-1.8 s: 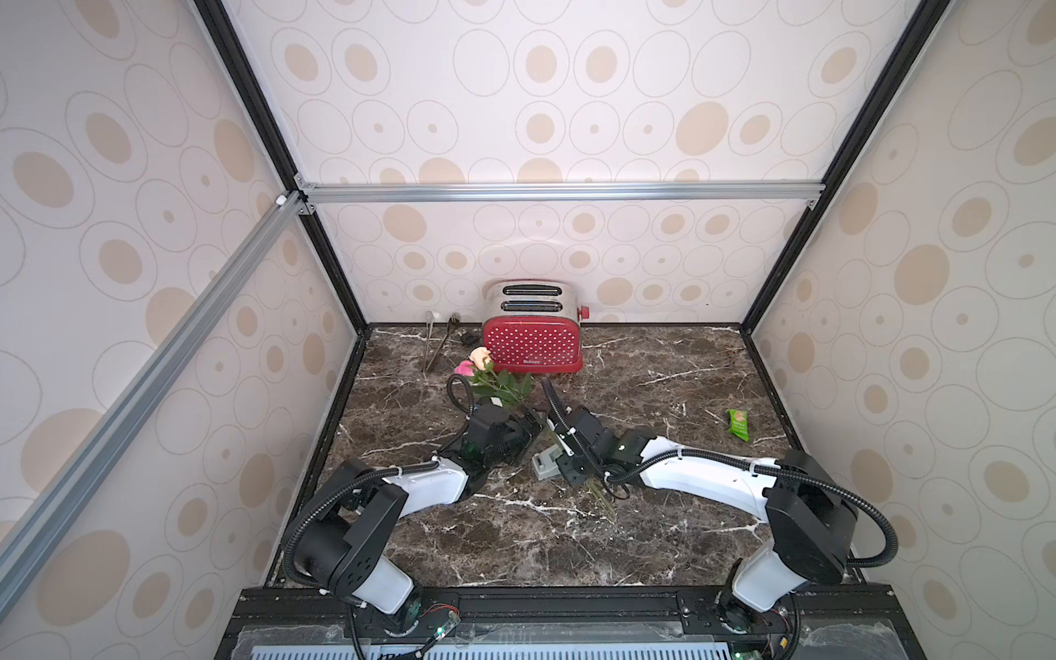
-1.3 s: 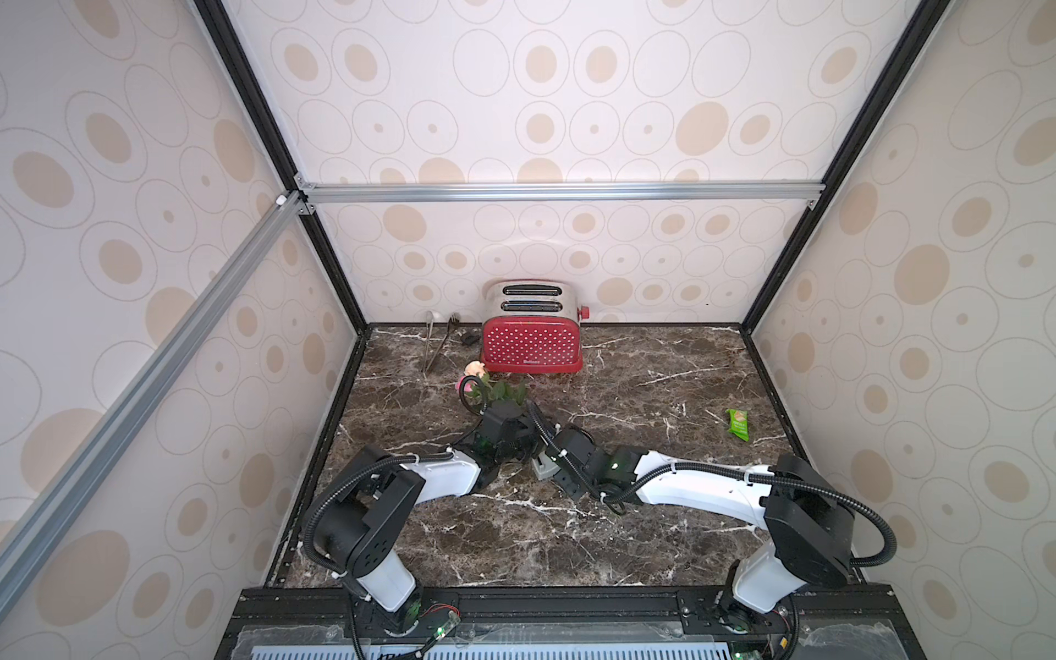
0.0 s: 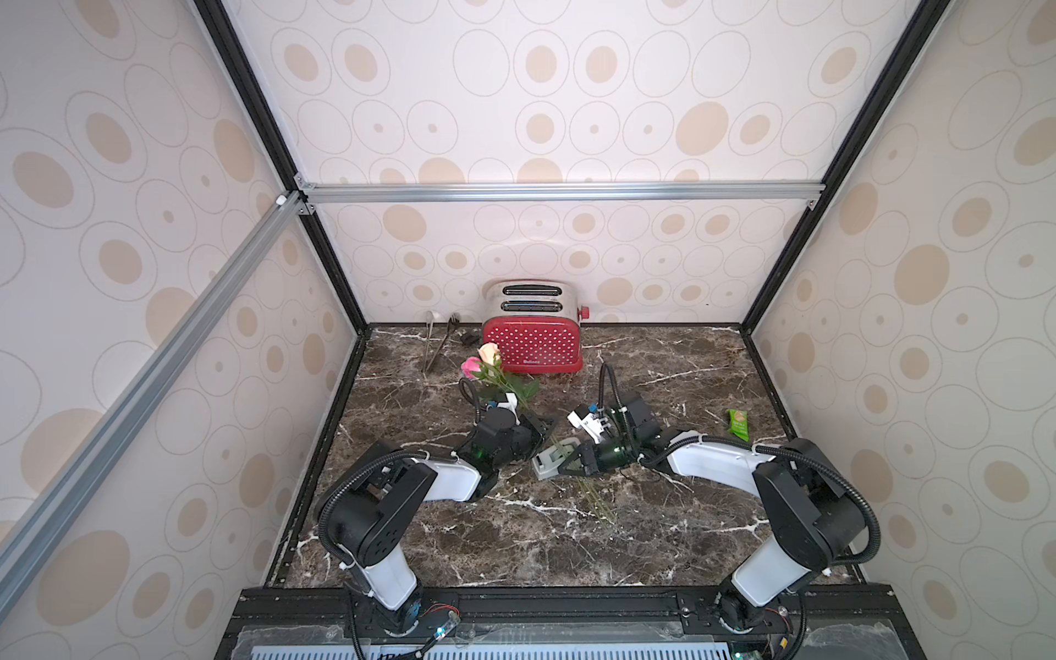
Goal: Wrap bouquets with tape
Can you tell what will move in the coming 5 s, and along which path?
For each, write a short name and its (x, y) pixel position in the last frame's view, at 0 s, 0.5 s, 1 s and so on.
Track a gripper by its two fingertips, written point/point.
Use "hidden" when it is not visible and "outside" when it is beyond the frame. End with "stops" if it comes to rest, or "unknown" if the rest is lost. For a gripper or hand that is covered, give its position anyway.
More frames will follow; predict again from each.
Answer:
left gripper: (541, 437)/(536, 432) (544, 444)/(539, 439) (542, 445)/(537, 440) (538, 447)/(533, 442) (531, 446)/(526, 441) (526, 448)/(523, 441) (525, 449)/(521, 442) stops
right gripper: (558, 470)/(559, 462) (553, 477)/(559, 472) (551, 477)/(558, 472) (554, 473)/(559, 467) (564, 464)/(565, 456) (568, 461)/(568, 453) (564, 458)/(564, 452) (542, 456)/(543, 450) (531, 461)/(533, 455) (525, 463)/(529, 458) (523, 467)/(526, 462)

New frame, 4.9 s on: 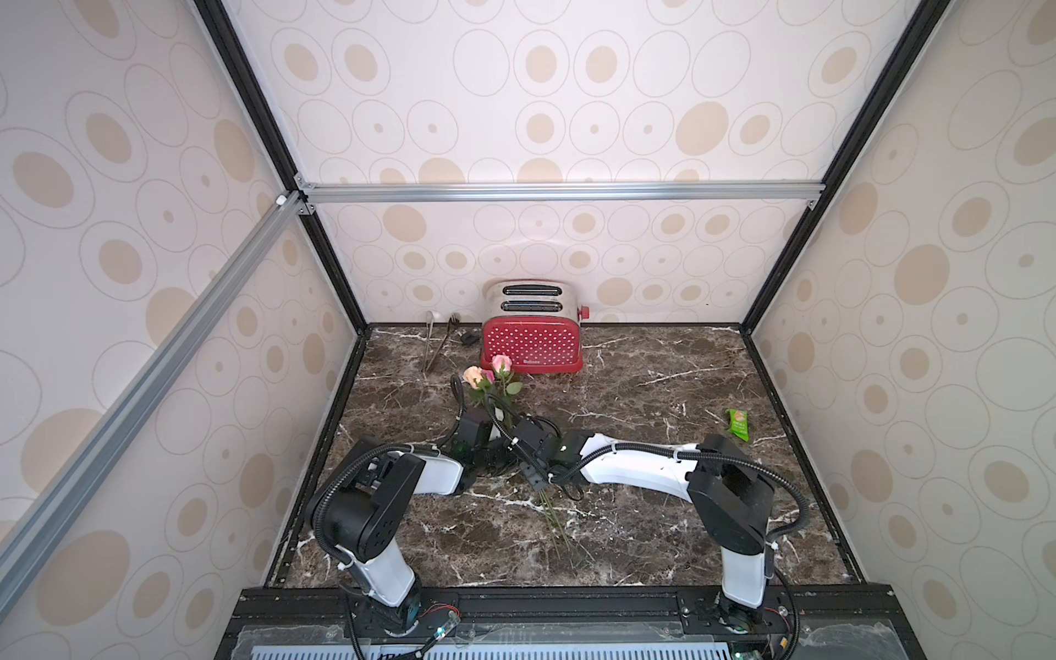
bouquet of roses: (508, 419) (507, 419) (506, 420) (505, 421) (505, 424) (504, 420) (513, 380) (516, 370) stops
left gripper: (520, 455)/(516, 449) (520, 455)/(516, 449) (519, 456)/(516, 450) (518, 457)/(515, 451) (518, 459)/(515, 452) (519, 456)/(516, 450) (530, 422)/(527, 415) (535, 410)/(531, 404) stops
right gripper: (523, 467)/(526, 462) (521, 467)/(525, 462) (520, 467)/(523, 462) (518, 467)/(521, 462) (516, 469)/(520, 464) (519, 451)/(522, 446) (545, 434)/(547, 427) (536, 431)/(536, 426) stops

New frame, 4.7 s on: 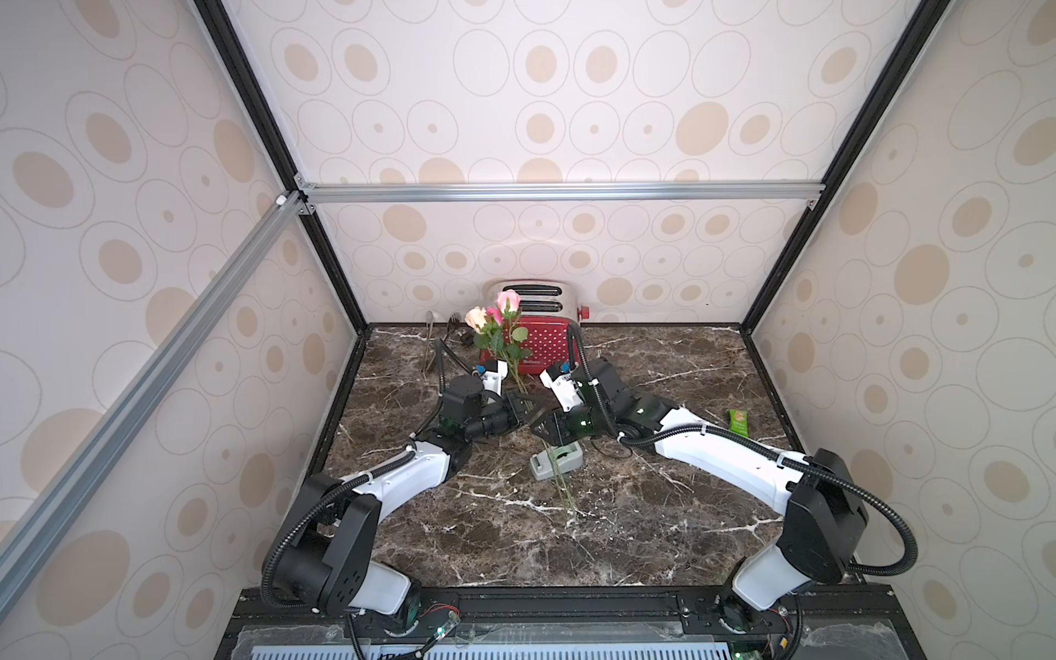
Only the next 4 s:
bouquet of roses: (515, 368) (515, 370) (511, 372) (505, 377) (462, 411) (463, 418) stops
left gripper: (533, 411)/(530, 404) (533, 411)/(530, 404) (528, 413)/(525, 406) (520, 415)/(517, 409) (474, 434)/(472, 427) (480, 433)/(476, 419) (474, 435)/(469, 418) (462, 439)/(457, 422) (450, 443)/(445, 426)
right gripper: (531, 431)/(531, 426) (535, 431)/(535, 422) (527, 433)/(528, 423) (522, 435)/(523, 423) (549, 420)/(551, 412) (572, 416)/(572, 407) (599, 420)/(599, 409) (629, 428)/(630, 414) (658, 436)/(660, 419)

